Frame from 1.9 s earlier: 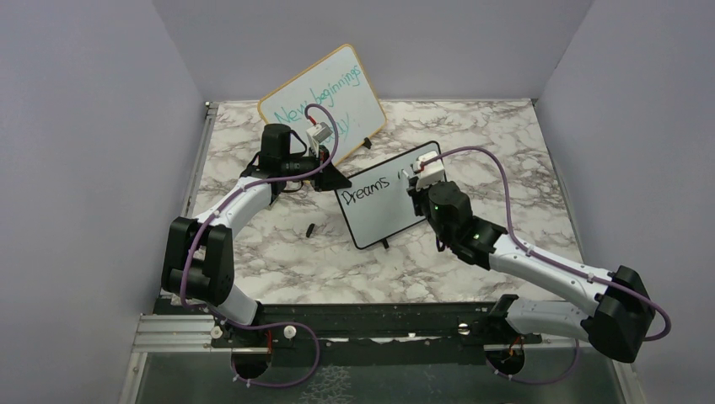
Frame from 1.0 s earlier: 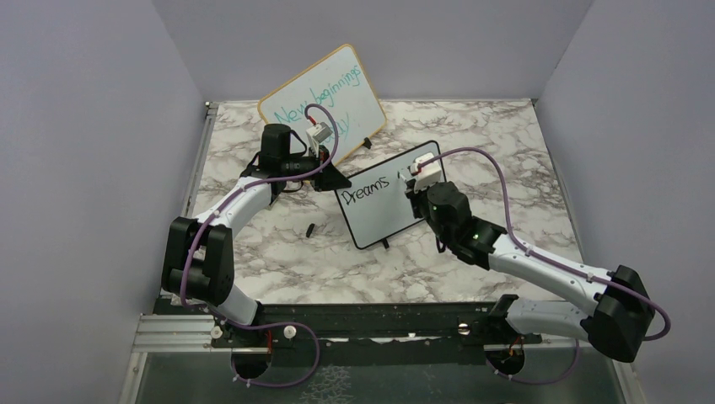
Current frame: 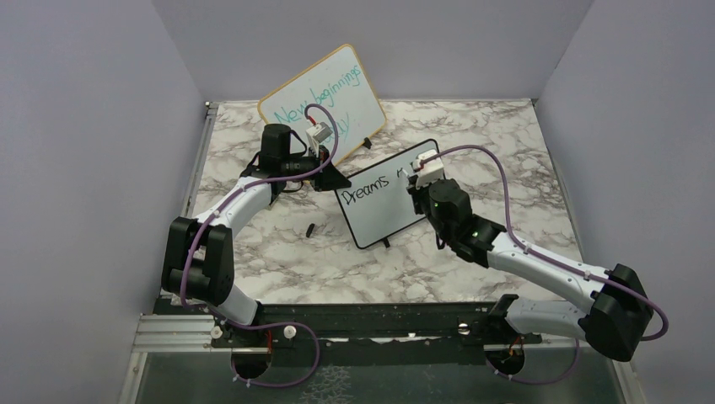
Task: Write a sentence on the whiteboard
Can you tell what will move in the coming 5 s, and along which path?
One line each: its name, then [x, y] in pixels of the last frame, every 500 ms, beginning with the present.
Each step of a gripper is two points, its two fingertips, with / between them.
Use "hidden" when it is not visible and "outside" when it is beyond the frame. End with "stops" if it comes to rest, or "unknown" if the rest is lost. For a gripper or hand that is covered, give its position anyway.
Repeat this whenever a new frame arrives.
black-framed whiteboard: [393, 193] [393, 193] [393, 193] [391, 193] [387, 194] [384, 194] [384, 194] [382, 196] [378, 200] stops
robot's left gripper: [351, 182]/[351, 182] [351, 182]/[351, 182] [350, 182]/[350, 182] [346, 184]/[346, 184] [339, 182]/[342, 185] [355, 164]/[360, 168] [372, 166]/[374, 168] [369, 172]/[369, 172] [364, 175]/[364, 176] stops

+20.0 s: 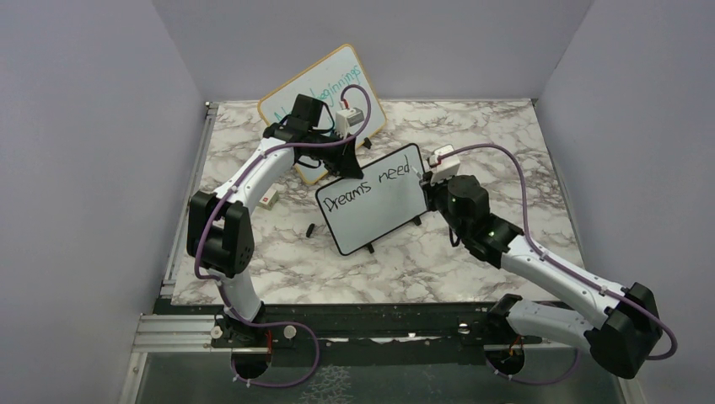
marker pen: [425, 181] [421, 182] [404, 192] [396, 199] [387, 210] [377, 223] [368, 233] [366, 237] [357, 241] [352, 243] [350, 246]
robot's left gripper: [360, 172]/[362, 174] [339, 158]/[348, 164] [332, 180]/[339, 183] [336, 181]/[341, 184] [339, 186]/[339, 187] stops
robot's right gripper: [423, 180]/[426, 178] [419, 181]/[423, 180] [403, 193]/[406, 190] [395, 198]/[397, 196] [383, 210]/[386, 208] [369, 231]/[372, 228] [368, 234]/[371, 232] [366, 237]/[369, 234] [357, 240]/[360, 238] stops

